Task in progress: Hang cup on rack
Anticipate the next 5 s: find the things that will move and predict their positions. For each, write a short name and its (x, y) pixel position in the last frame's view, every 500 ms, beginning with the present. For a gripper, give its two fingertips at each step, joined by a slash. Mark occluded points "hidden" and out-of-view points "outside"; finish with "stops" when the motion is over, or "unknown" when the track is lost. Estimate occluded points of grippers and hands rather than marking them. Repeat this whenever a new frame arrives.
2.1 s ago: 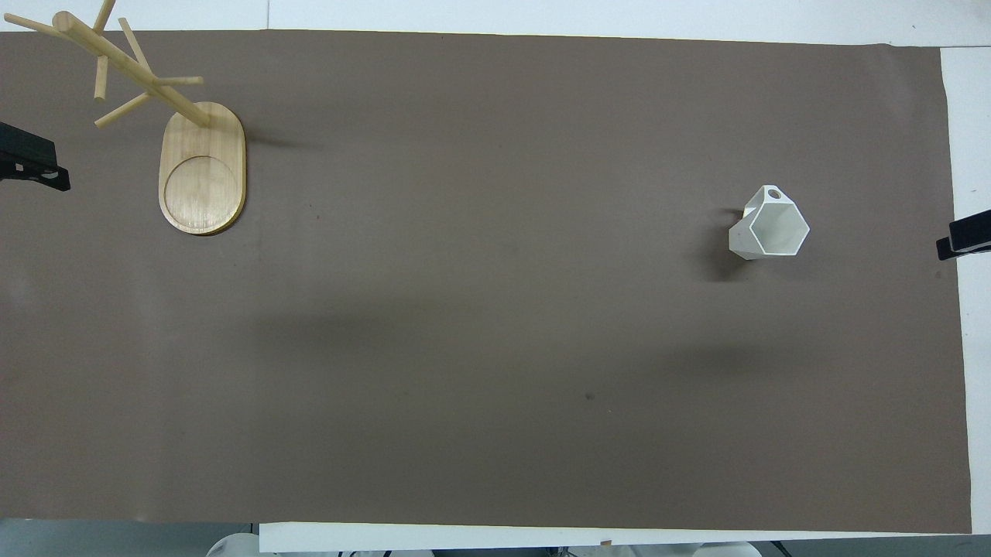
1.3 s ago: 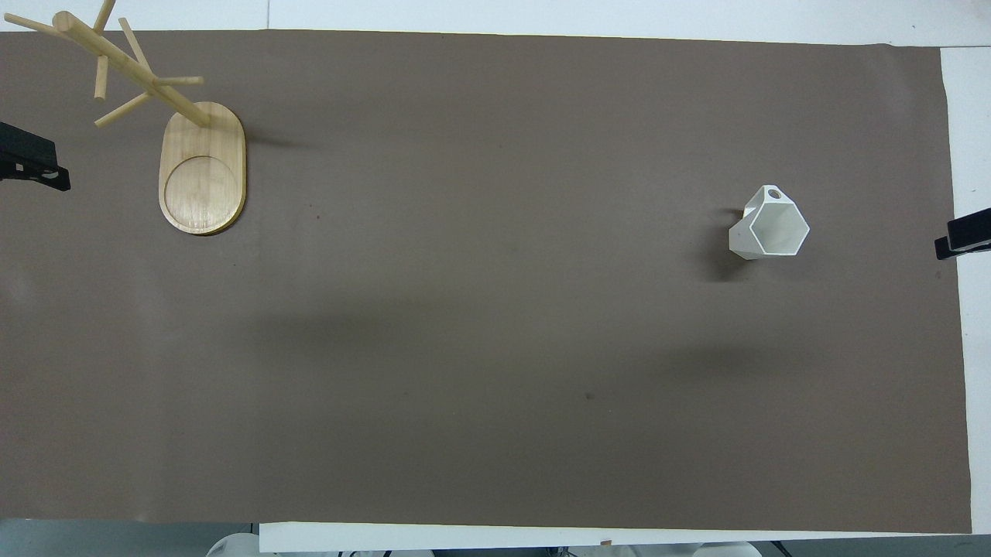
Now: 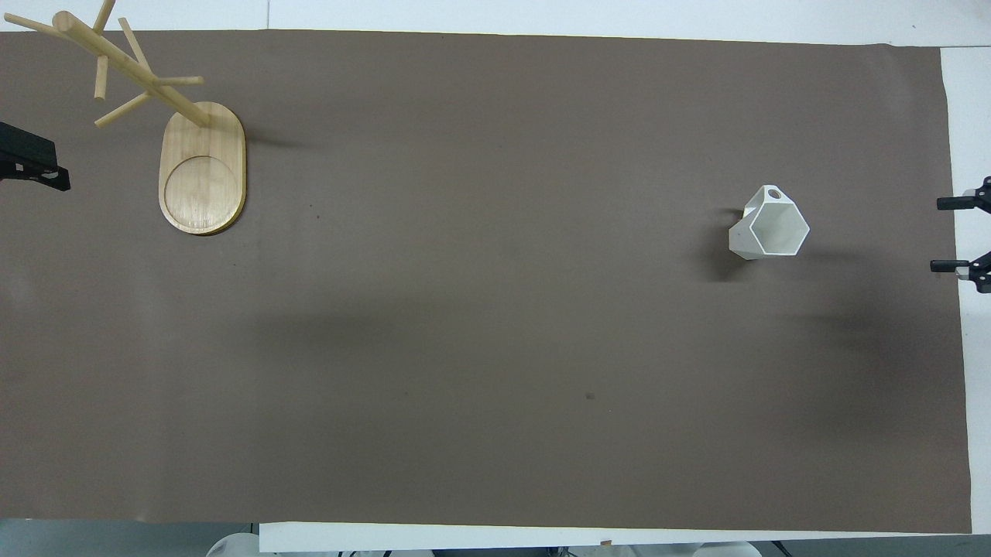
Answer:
white faceted cup: (770, 226) (770, 226) (770, 226) (770, 226) (770, 226) (770, 226) (768, 226) (768, 224) (764, 221) (746, 210) (679, 155)
robot's right gripper: (935, 205)/(929, 262) (851, 204)/(851, 261) (829, 216)/(833, 271) (812, 196)/(811, 252) (797, 196)/(796, 252) (773, 201)/(771, 255) (764, 202)/(763, 256) (756, 208)/(756, 262) (747, 211)/(747, 265) (722, 201)/(721, 245) (653, 138)/(648, 184)

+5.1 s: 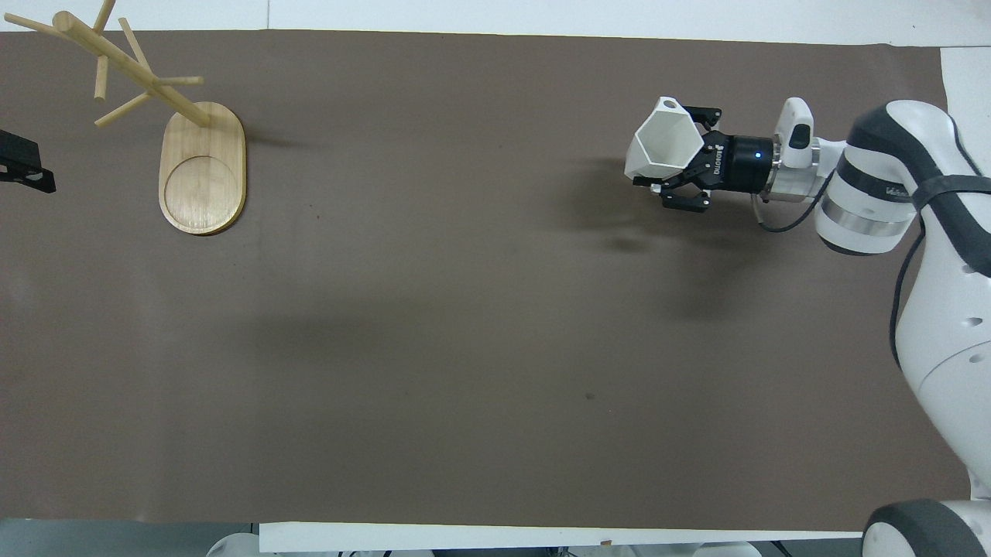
white faceted cup: (664, 142) (496, 153) (440, 173) (411, 188) (410, 189) (411, 187) (409, 181) (367, 175) (297, 173) (263, 149) (233, 124)
robot's left gripper: (41, 183)/outside (157, 166)/(88, 192) (336, 215)/(267, 227) (388, 202)/(322, 205) (399, 199)/(357, 200) (386, 202)/(378, 203) (388, 195)/(385, 195) (349, 184)/(346, 185) (275, 196)/(273, 197) (253, 172)/(252, 173) (226, 150)/(225, 152)
robot's right gripper: (630, 129)/(623, 176) (478, 143)/(468, 189) (402, 171)/(390, 220) (407, 176)/(396, 224) (404, 178)/(394, 226) (408, 176)/(397, 224) (429, 160)/(414, 220) (561, 159)/(553, 218) (755, 183)/(758, 243) (901, 195)/(907, 263) (934, 203)/(910, 258)

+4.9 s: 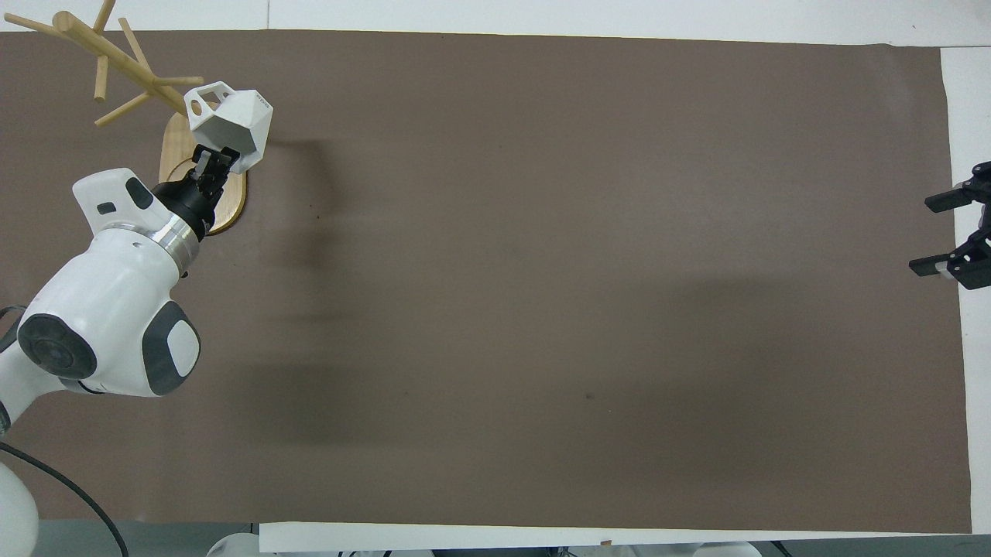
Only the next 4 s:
white faceted cup: (232, 125) (238, 118) (235, 111) (217, 107) (208, 107) (204, 108) stops
robot's left gripper: (227, 151)/(227, 153) (242, 142)/(241, 144) (223, 134)/(222, 136) (209, 130)/(208, 132) (195, 129)/(193, 133) (199, 126)/(191, 150) (174, 156)/(144, 208) (108, 193)/(40, 234) (50, 215)/outside
robot's right gripper: (929, 206)/(914, 265) (961, 217)/(903, 244) outside/(918, 261) outside/(928, 268) outside/(942, 265) outside/(948, 267) outside/(954, 268) stops

